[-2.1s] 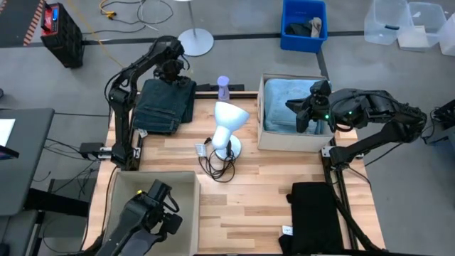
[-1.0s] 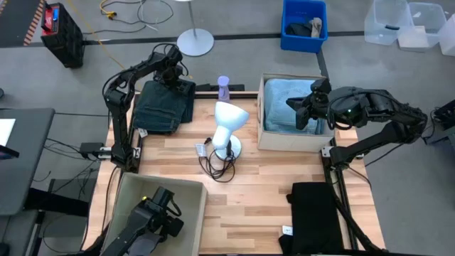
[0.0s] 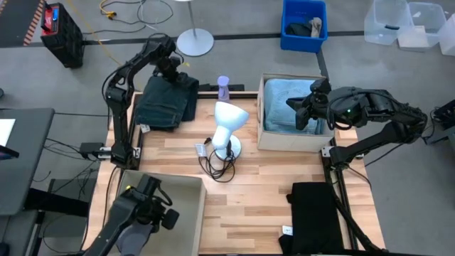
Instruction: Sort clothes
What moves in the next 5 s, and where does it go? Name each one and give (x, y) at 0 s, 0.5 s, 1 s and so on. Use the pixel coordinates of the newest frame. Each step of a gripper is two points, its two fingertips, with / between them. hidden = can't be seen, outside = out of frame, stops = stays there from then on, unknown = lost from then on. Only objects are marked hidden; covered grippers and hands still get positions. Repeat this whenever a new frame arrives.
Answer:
dark denim jeans: (166, 102) (178, 90) (182, 73) (169, 44) (151, 55) (139, 108) (131, 148) (131, 166) (139, 185) (149, 201) (154, 204)
robot's left gripper: (179, 84)/(179, 84) (184, 71)/(184, 71) (175, 53)/(175, 53) (151, 23)/(152, 23) (126, 37)/(126, 38) (110, 80)/(110, 81) (109, 119)/(109, 120) (115, 139)/(115, 139) (126, 156)/(125, 156) (139, 199)/(138, 199) (160, 199)/(160, 200)

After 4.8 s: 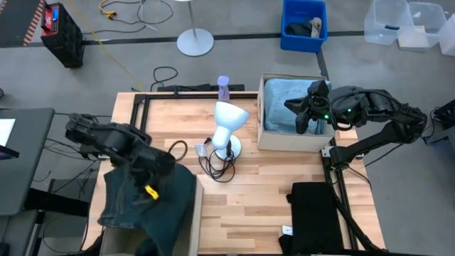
dark denim jeans: (151, 204) (160, 205) (164, 205) (164, 206) (162, 207) stops
robot's left gripper: (152, 201)/(152, 202) (176, 208)/(177, 209) (168, 207)/(170, 216) (177, 191)/(179, 199) (174, 197)/(177, 204) (173, 198)/(175, 208) (180, 176)/(181, 187) (180, 148)/(182, 159) (185, 139)/(188, 150) stops
robot's right gripper: (283, 104)/(285, 102) (283, 104)/(285, 102) (283, 104)/(285, 102) (283, 104)/(285, 102) (283, 104)/(285, 102) (282, 104)/(284, 101) (275, 139)/(276, 133) (285, 176)/(286, 165) (291, 197)/(295, 187) (301, 206)/(305, 197) (305, 214)/(310, 207)

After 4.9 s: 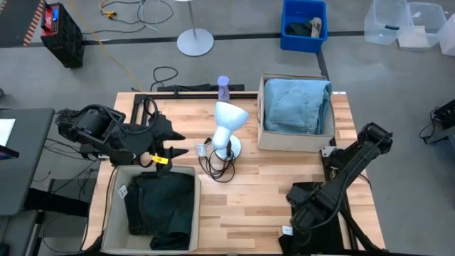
black pants with white tag: (314, 219) (314, 219) (314, 219) (314, 219) (313, 219) (306, 215) (299, 212) (271, 183) (261, 169) (259, 166) (256, 163)
robot's left gripper: (185, 139)/(188, 151) (185, 139)/(188, 151) (185, 139)/(188, 151) (186, 137)/(189, 148) (187, 134)/(191, 145) (187, 133)/(191, 144) (187, 133)/(191, 144) (187, 133)/(191, 144) (180, 132)/(182, 144) (174, 129)/(177, 140) (175, 129)/(178, 140)
robot's right gripper: (303, 214)/(307, 207) (310, 208)/(316, 202) (303, 203)/(313, 196) (303, 201)/(310, 195) (302, 204)/(303, 203) (298, 204)/(298, 204) (296, 188)/(296, 188) (281, 174)/(281, 174) (277, 153)/(277, 153) (279, 143)/(279, 143) (281, 140)/(281, 140)

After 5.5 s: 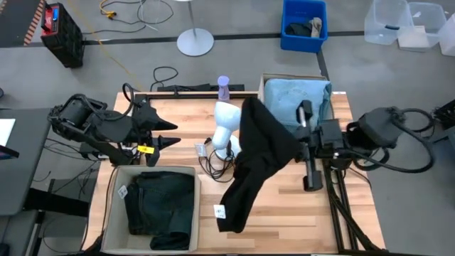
black pants with white tag: (254, 160) (226, 158) (180, 174) (161, 199) (166, 209) (166, 209) (163, 208) stops
robot's left gripper: (178, 128)/(180, 139) (179, 121)/(179, 134) (151, 104)/(148, 115) (138, 96)/(134, 108) (141, 101)/(138, 113) (149, 107)/(146, 119) (161, 120)/(159, 132) (175, 133)/(174, 144) (179, 147)/(179, 147) (171, 146)/(171, 146) (173, 146)/(173, 146)
robot's right gripper: (271, 139)/(271, 139) (241, 134)/(241, 134) (179, 146)/(179, 146) (152, 182)/(152, 182) (166, 193)/(166, 192) (173, 207)/(172, 193) (176, 198)/(174, 185) (209, 164)/(209, 163) (240, 164)/(240, 164) (280, 170)/(280, 170) (292, 166)/(292, 166)

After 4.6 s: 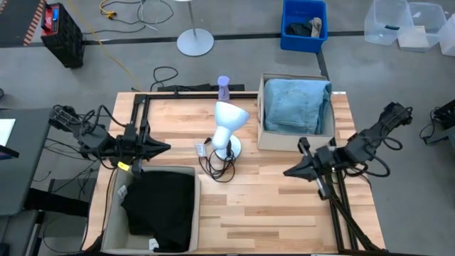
robot's left gripper: (170, 146)/(170, 146) (174, 145)/(174, 145) (178, 142)/(178, 142) (179, 135)/(179, 135) (172, 130)/(172, 130) (174, 131)/(174, 131) (176, 130)/(176, 130) (174, 125)/(174, 125) stops
robot's right gripper: (285, 172)/(285, 172) (290, 167)/(290, 167) (286, 171)/(286, 171) (284, 165)/(284, 165) (291, 162)/(291, 162) stops

